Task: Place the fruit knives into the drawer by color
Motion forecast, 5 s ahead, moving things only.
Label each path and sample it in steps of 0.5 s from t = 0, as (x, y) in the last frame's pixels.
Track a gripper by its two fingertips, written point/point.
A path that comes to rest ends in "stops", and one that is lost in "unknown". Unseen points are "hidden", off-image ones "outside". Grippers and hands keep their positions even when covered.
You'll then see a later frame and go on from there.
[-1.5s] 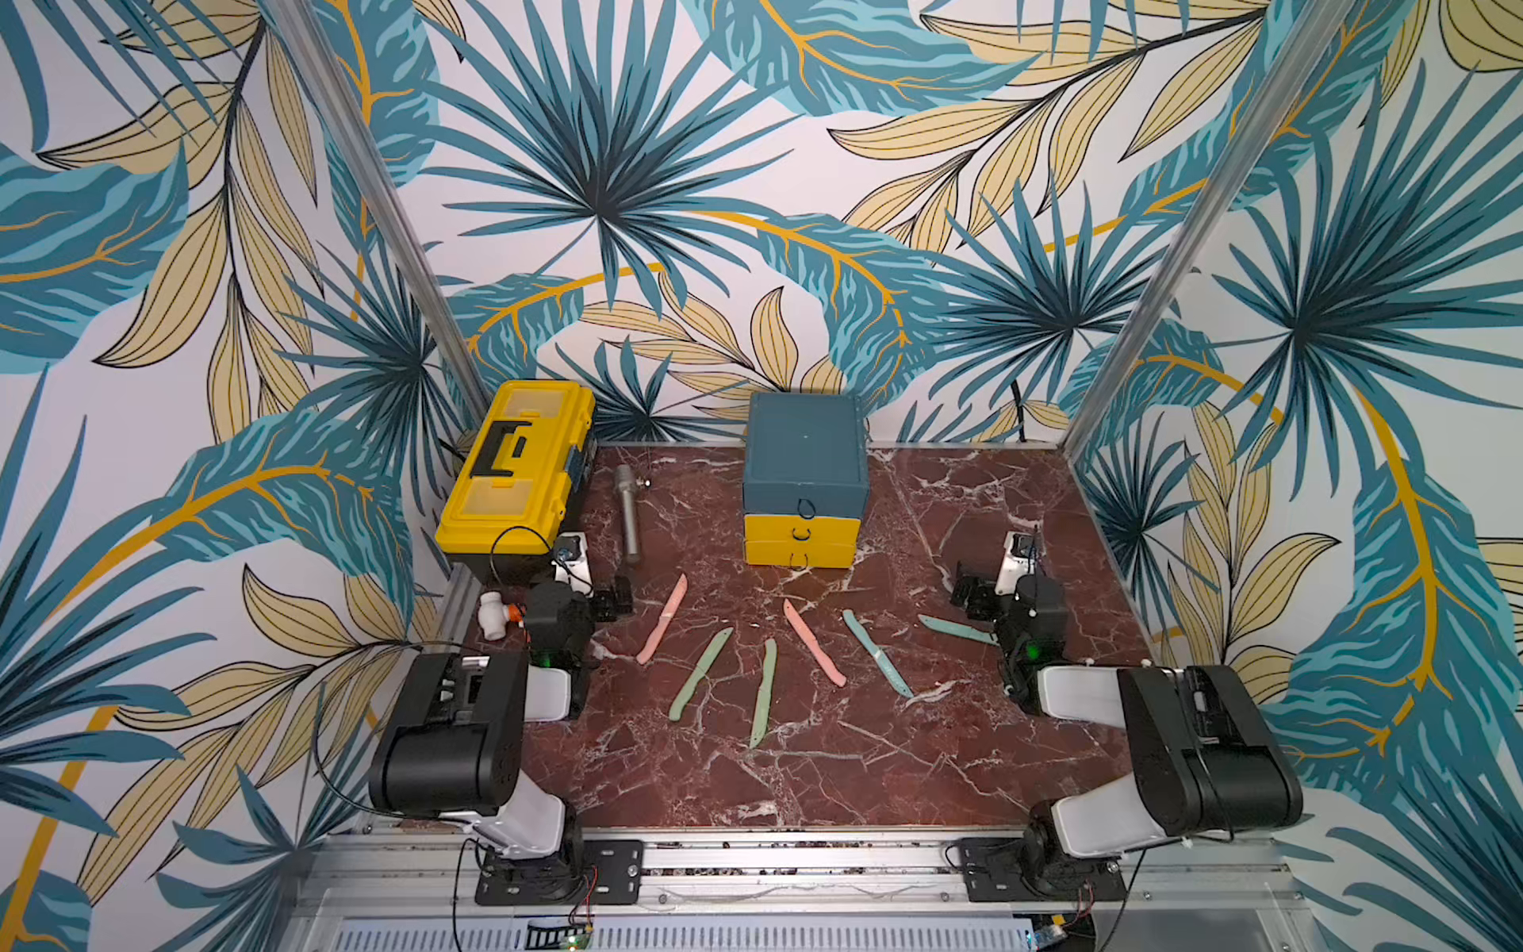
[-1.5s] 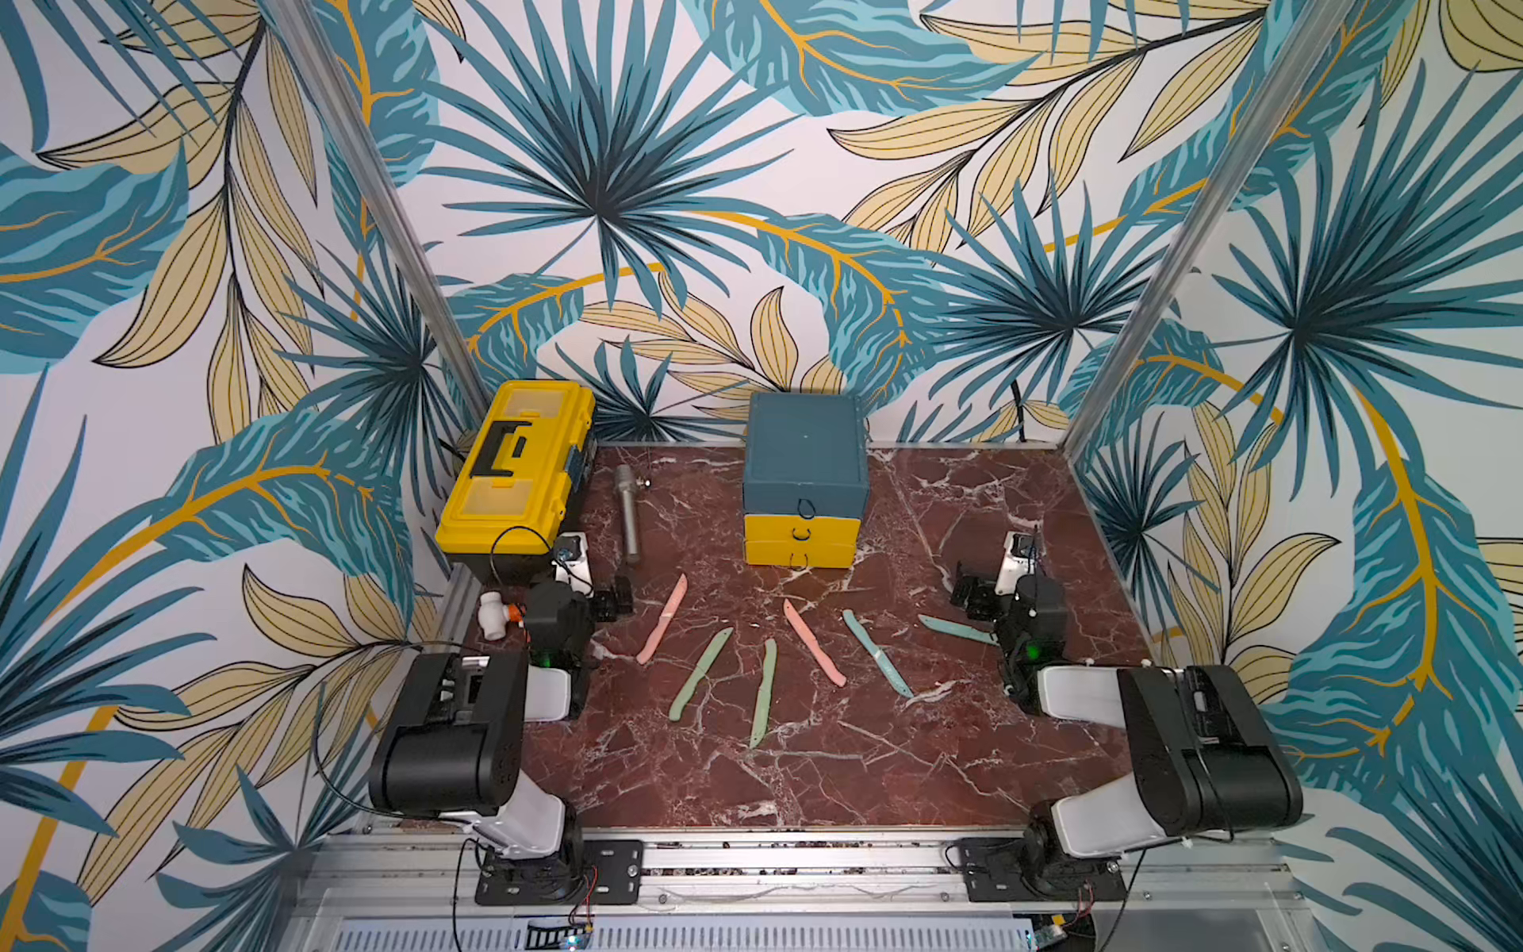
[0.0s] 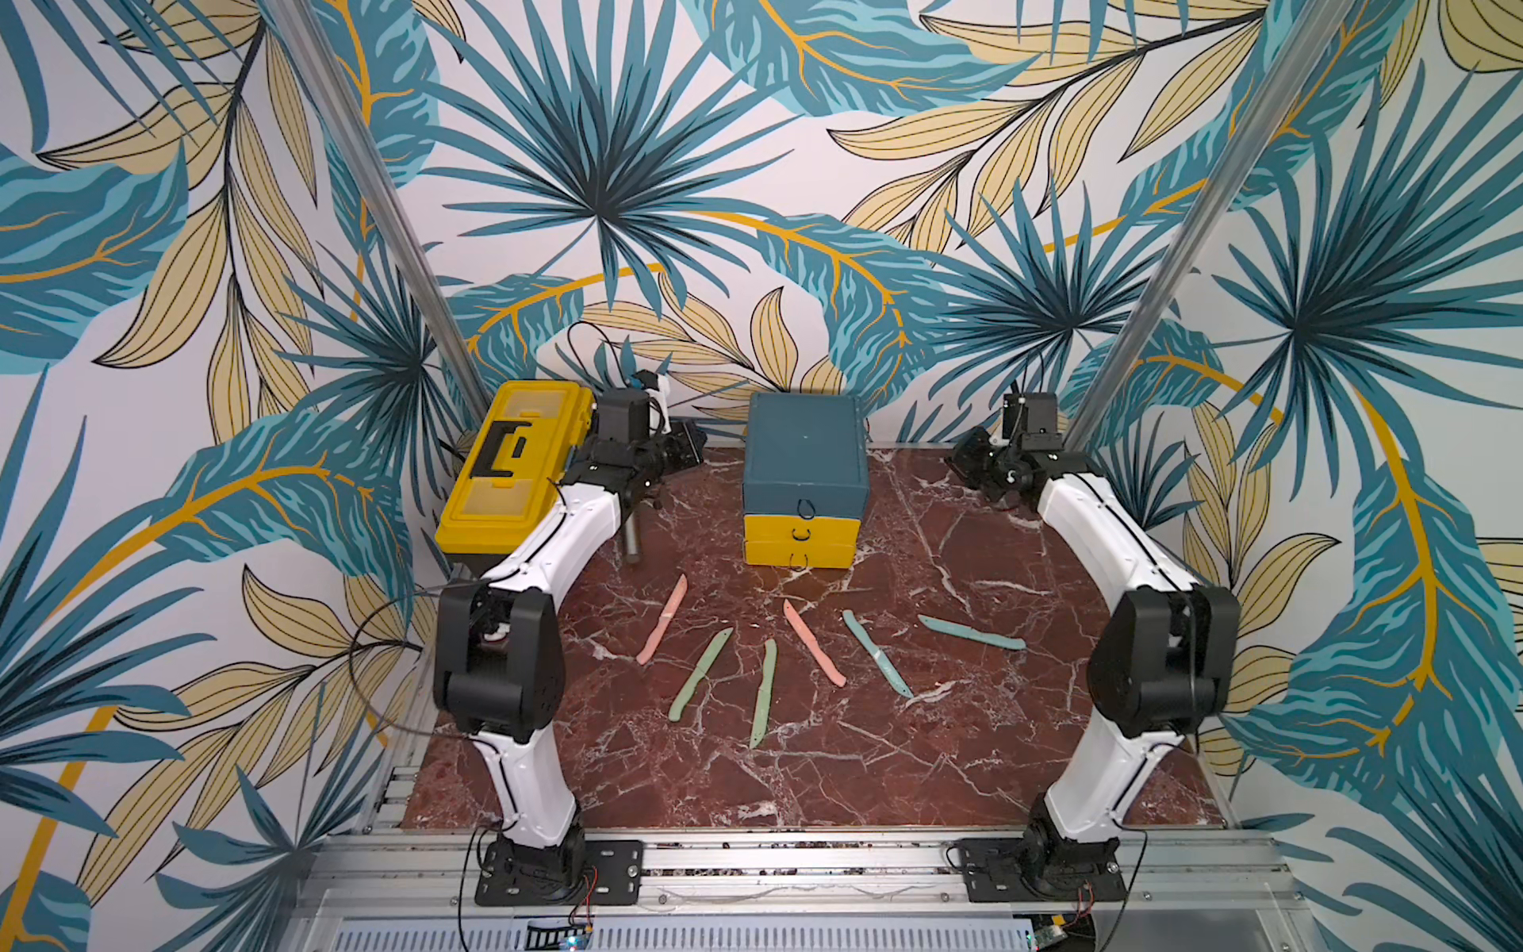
teal and yellow drawer cabinet: (804, 478) (787, 481) (770, 483) (721, 490) stops
teal drawer: (804, 462) (787, 464) (770, 466) (721, 476) (721, 476) (721, 476) (721, 476) (721, 476) (723, 478) (741, 503) (751, 517)
yellow drawer: (802, 493) (786, 495) (770, 497) (726, 507) stops
left gripper: (702, 431)/(702, 459) (703, 457)/(703, 484) (704, 484)/(704, 508) (666, 489)/(663, 513) (655, 462)/(652, 487) (712, 428)/(708, 456) (720, 449)/(718, 471) (713, 463)/(711, 482) stops
right gripper: (952, 445)/(954, 476) (895, 443)/(901, 476) (839, 440)/(848, 476) (801, 449)/(811, 484) (838, 478)/(837, 511) (812, 515)/(840, 566) (778, 510)/(798, 549) (752, 511)/(767, 536) (745, 508)/(754, 522) (768, 537)/(775, 549) (791, 547)/(811, 582)

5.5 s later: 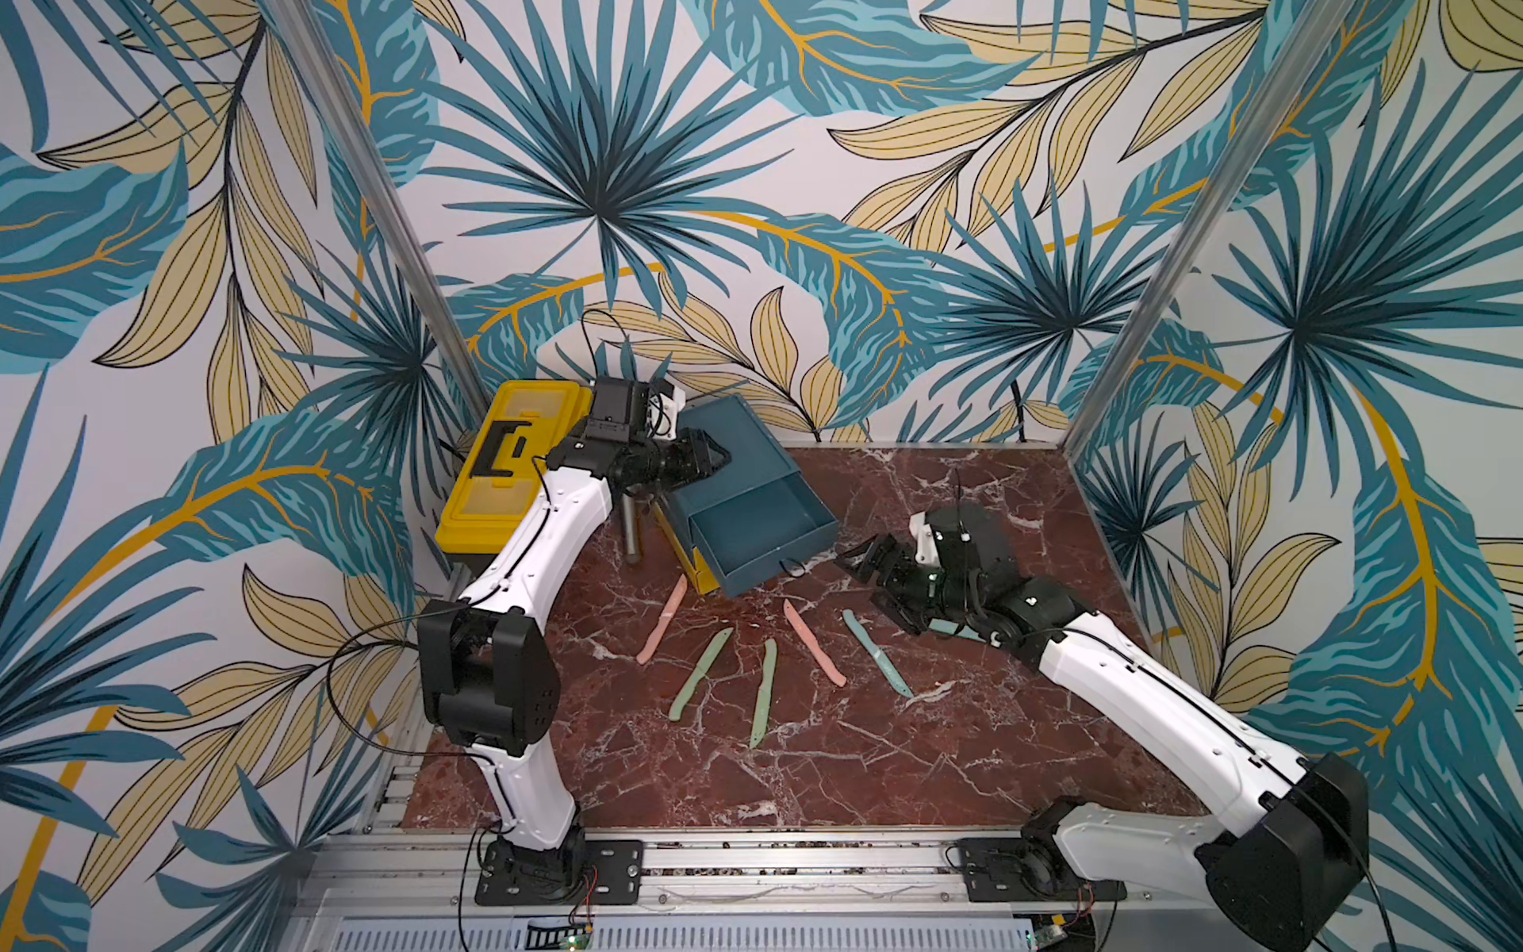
light blue fruit knife: (878, 654) (878, 654) (878, 654) (879, 654) (882, 654) (881, 656) (880, 657) (885, 660) (893, 655) (893, 651) (860, 604)
left gripper: (726, 445)/(723, 466) (742, 438)/(733, 466) (747, 600)/(747, 645) (777, 641)/(774, 688) (784, 654)/(782, 700) (785, 661)/(783, 704) (787, 662)/(785, 704) (789, 662)/(787, 704) (788, 662)/(786, 704) (790, 653)/(787, 696) (783, 600)/(779, 646)
right gripper: (840, 557)/(876, 602) (857, 600)/(857, 635) (845, 619)/(850, 654) (843, 620)/(855, 649) (851, 623)/(870, 642) (858, 629)/(879, 640) (863, 635)/(884, 640) (869, 639)/(890, 642) (880, 635)/(901, 638) (886, 630)/(904, 636) (865, 584)/(879, 596)

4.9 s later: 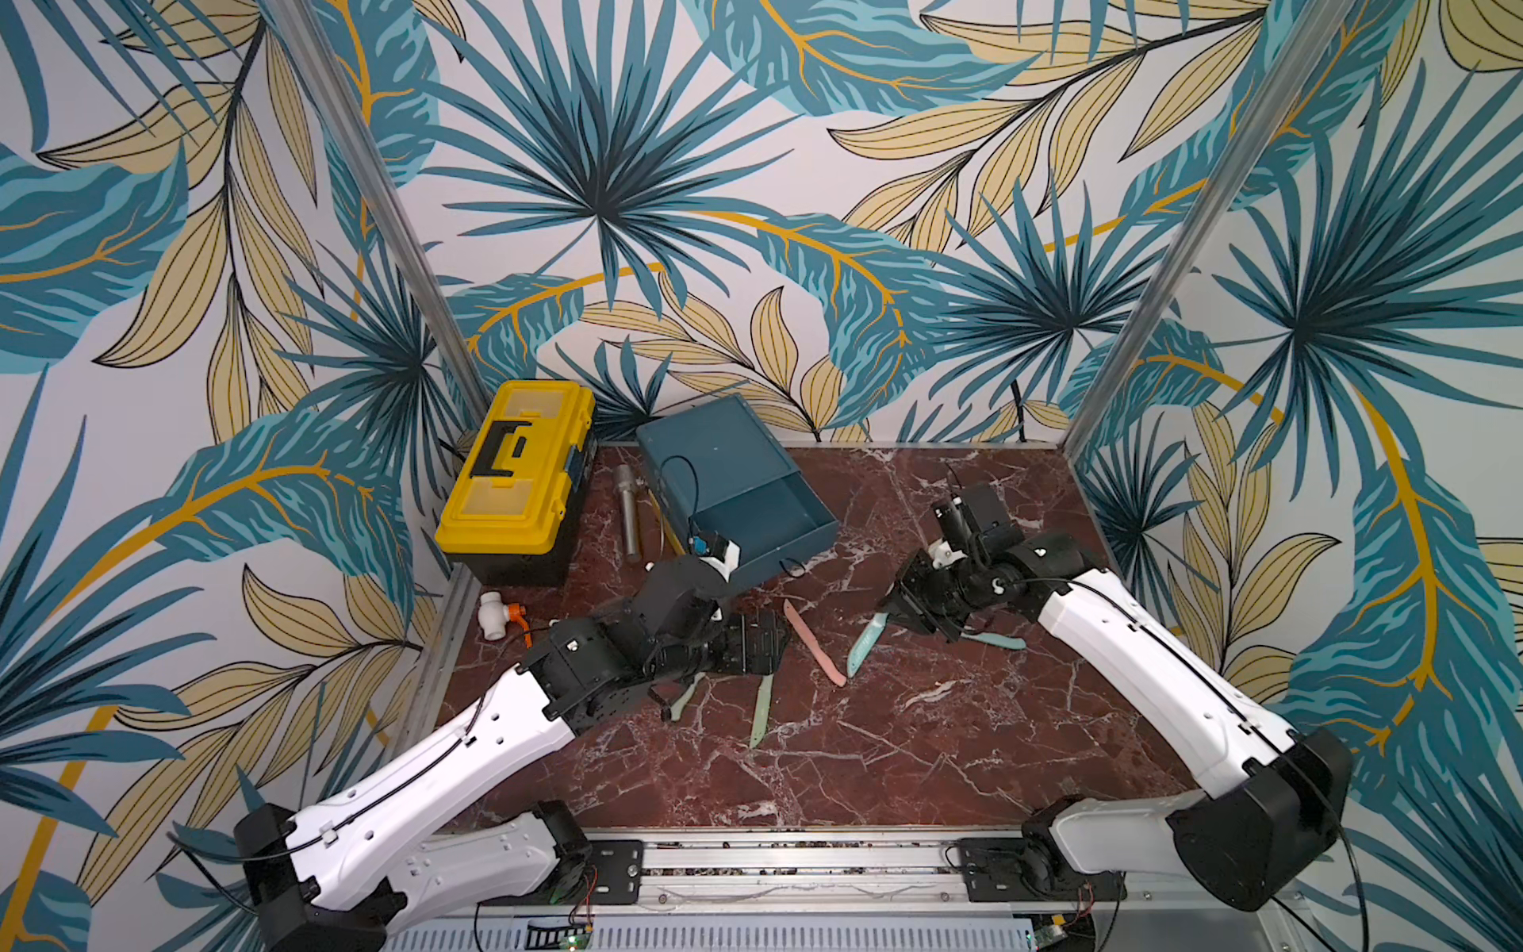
light blue fruit knife: (876, 626) (797, 514) (771, 505) (759, 523) stops
left gripper: (788, 619)/(783, 664) (766, 526)/(764, 574) (769, 552)/(764, 595) (830, 590)/(825, 631) (860, 605)/(854, 645) (854, 608)/(847, 648) (837, 609)/(830, 650) (824, 607)/(818, 648) (813, 607)/(809, 645) stops
right gripper: (880, 607)/(895, 619) (802, 493)/(814, 505) (773, 488)/(785, 502) (886, 539)/(915, 572) (960, 584)/(989, 637) (981, 604)/(998, 658) (980, 610)/(989, 652) (976, 617)/(982, 650) (974, 625)/(979, 648) stops

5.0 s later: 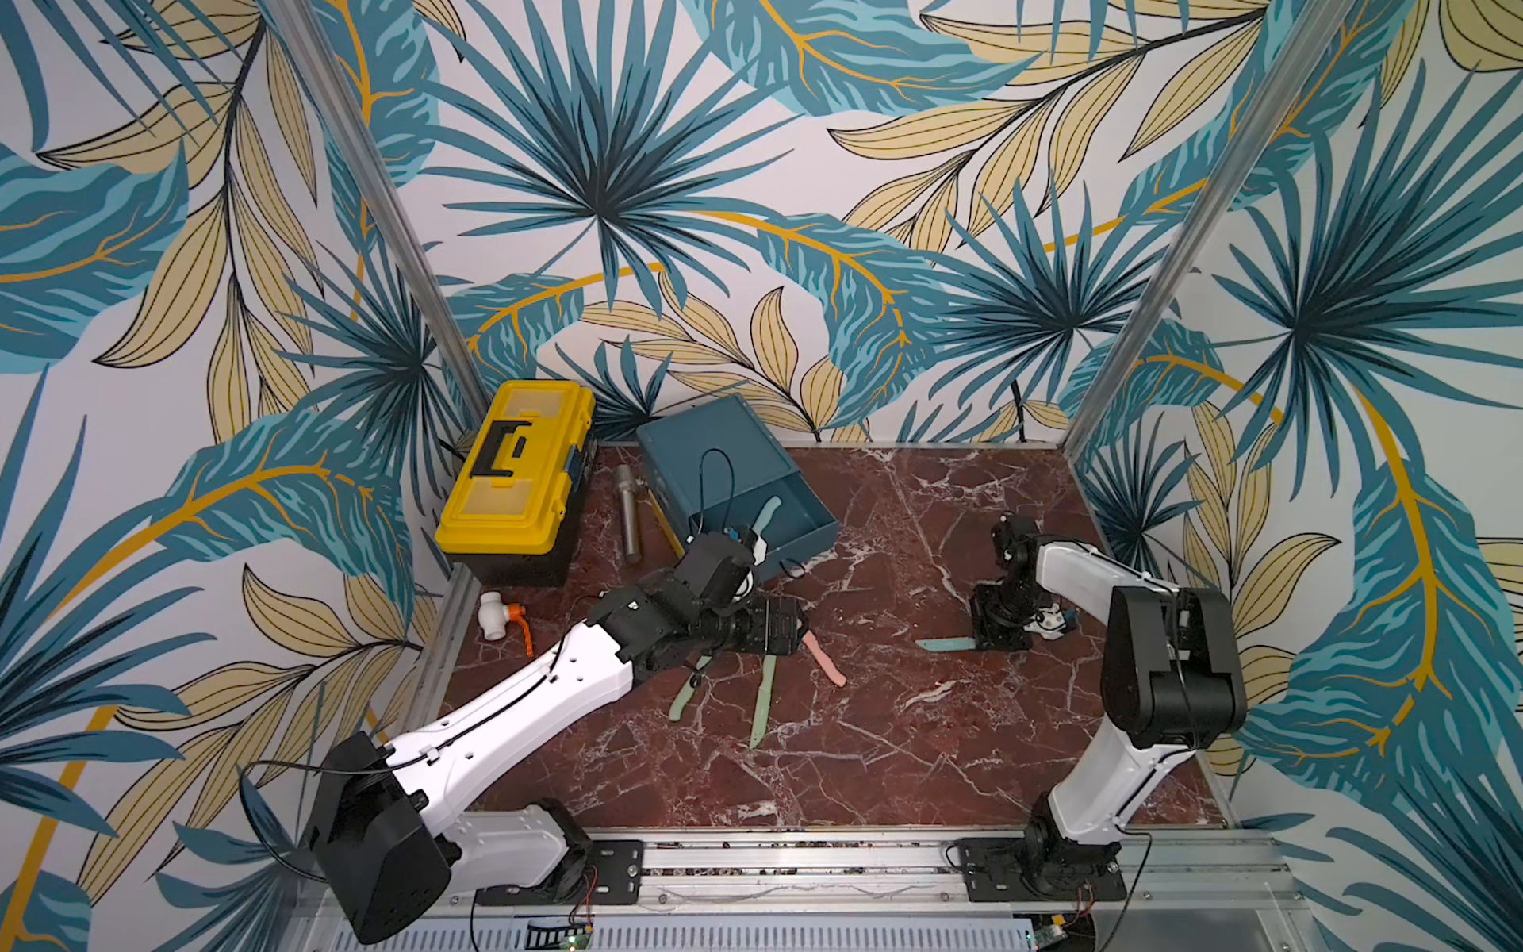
light blue fruit knife: (971, 643) (967, 629) (949, 622) (926, 615) (915, 591) (841, 542) (781, 510) (773, 533) (781, 535) (781, 535) hidden
left gripper: (804, 607)/(802, 645) (806, 607)/(804, 645) (812, 605)/(808, 645) (820, 593)/(815, 634) (810, 558)/(805, 598) (778, 498)/(775, 537) (758, 472)/(755, 512) (754, 459)/(752, 500) (740, 426)/(738, 464) (731, 443)/(728, 478) (729, 445)/(728, 481)
right gripper: (976, 633)/(978, 650) (972, 613)/(982, 626) (950, 602)/(964, 610) (920, 596)/(936, 601) (912, 572)/(927, 581) (847, 525)/(857, 538) (791, 493)/(802, 507) (764, 464)/(792, 500) (823, 555)/(840, 578) (811, 545)/(826, 566) (780, 525)/(794, 545)

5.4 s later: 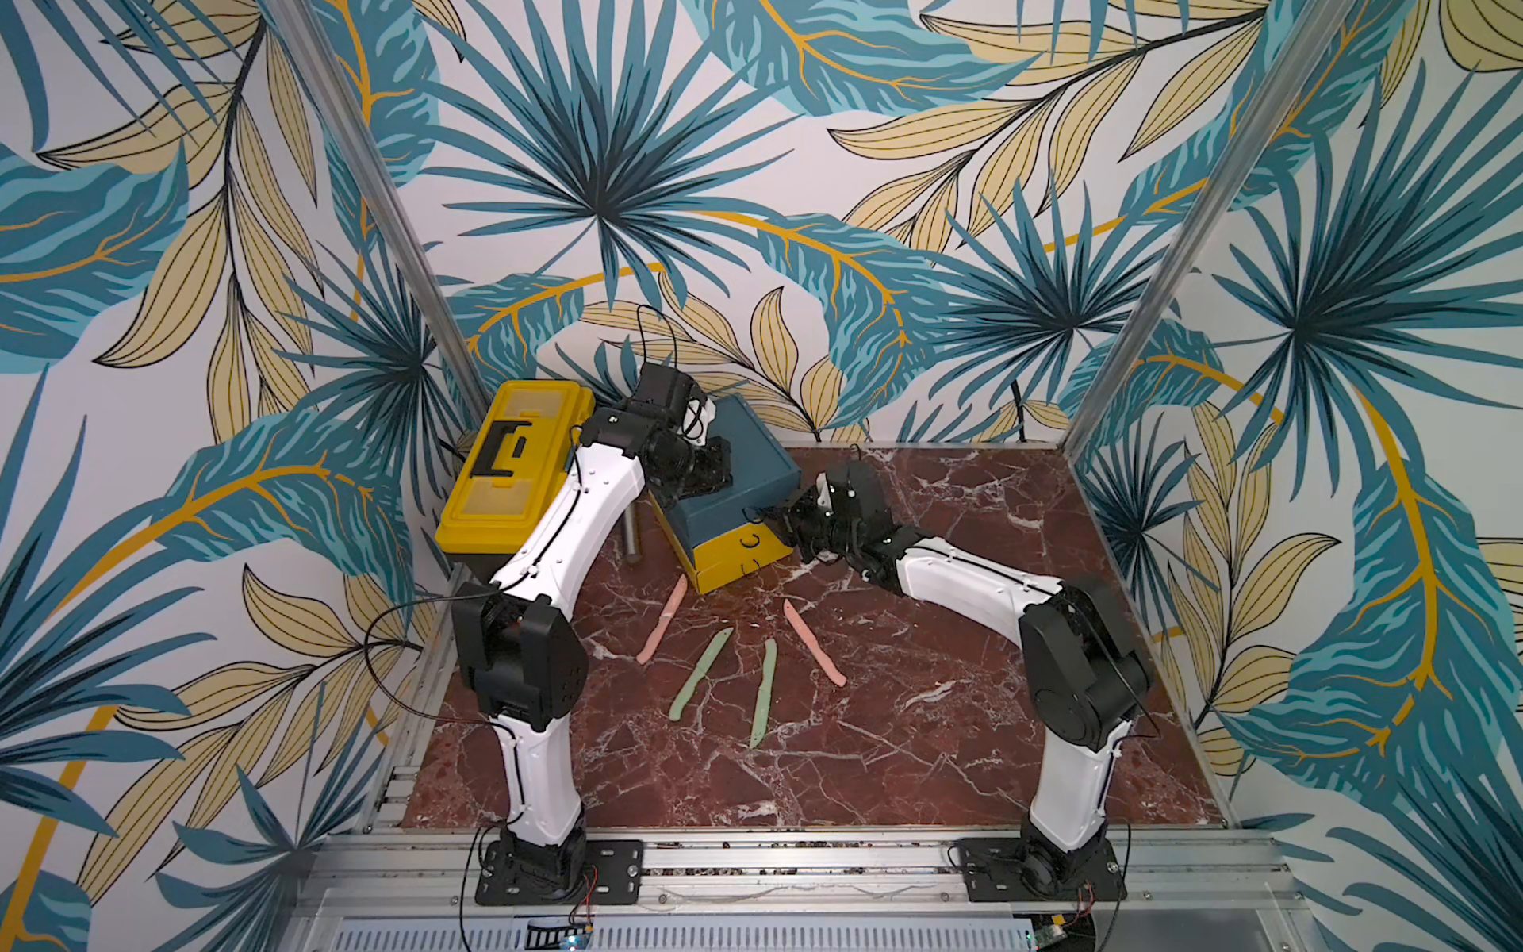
yellow drawer: (726, 507) (726, 507) (726, 507) (728, 512) (746, 541) (752, 551) stops
pink fruit knife: (814, 643) (814, 643) (814, 643) (814, 643) (814, 643) (814, 643) (814, 643) (816, 643) (826, 643) (859, 655) (883, 669)
left gripper: (728, 447)/(728, 483) (728, 447)/(728, 483) (726, 447)/(727, 484) (723, 447)/(726, 486) (721, 447)/(724, 486) (721, 447)/(723, 486) (733, 438)/(738, 476) (718, 502)/(718, 545) (713, 548)/(713, 593) (737, 591)/(735, 635) (790, 616)/(788, 659)
right gripper: (754, 509)/(769, 528) (754, 526)/(769, 550) (748, 533)/(759, 550) (750, 541)/(757, 551) (772, 572)/(779, 582) (783, 575)/(798, 603) (804, 614)/(838, 643) (817, 635)/(837, 663) (820, 657)/(846, 671) (848, 684)/(878, 688) (873, 700)/(902, 702)

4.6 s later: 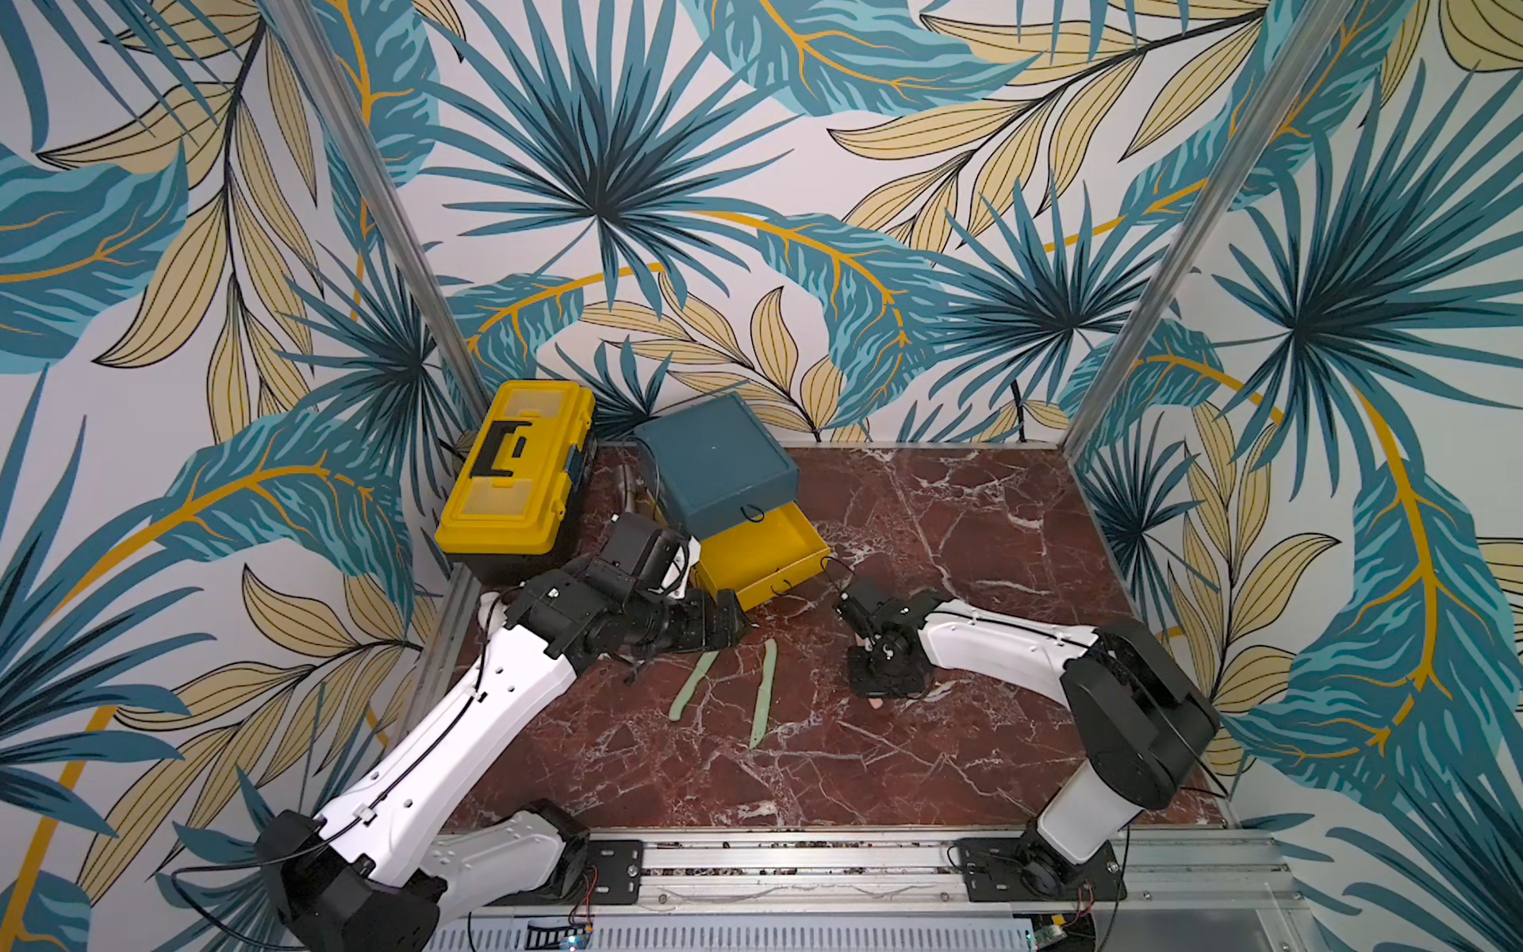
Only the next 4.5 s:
pink fruit knife: (869, 659) (883, 669) (883, 671) (883, 671) (883, 672) (886, 675) (866, 617) (813, 548) (772, 531) (752, 546)
left gripper: (745, 600)/(742, 643) (793, 622)/(790, 665) (807, 652)/(802, 695) (804, 654)/(800, 697) (805, 652)/(801, 695) (811, 642)/(807, 685) (801, 581)/(795, 625) (781, 534)/(775, 578) (756, 534)/(753, 577) (718, 562)/(715, 602)
right gripper: (857, 690)/(888, 693) (873, 697)/(901, 699) (871, 683)/(895, 685) (873, 683)/(892, 683) (874, 679)/(892, 683) (875, 674)/(892, 685) (857, 614)/(872, 627) (808, 549)/(821, 562) (769, 526)/(782, 548) (762, 506)/(785, 547)

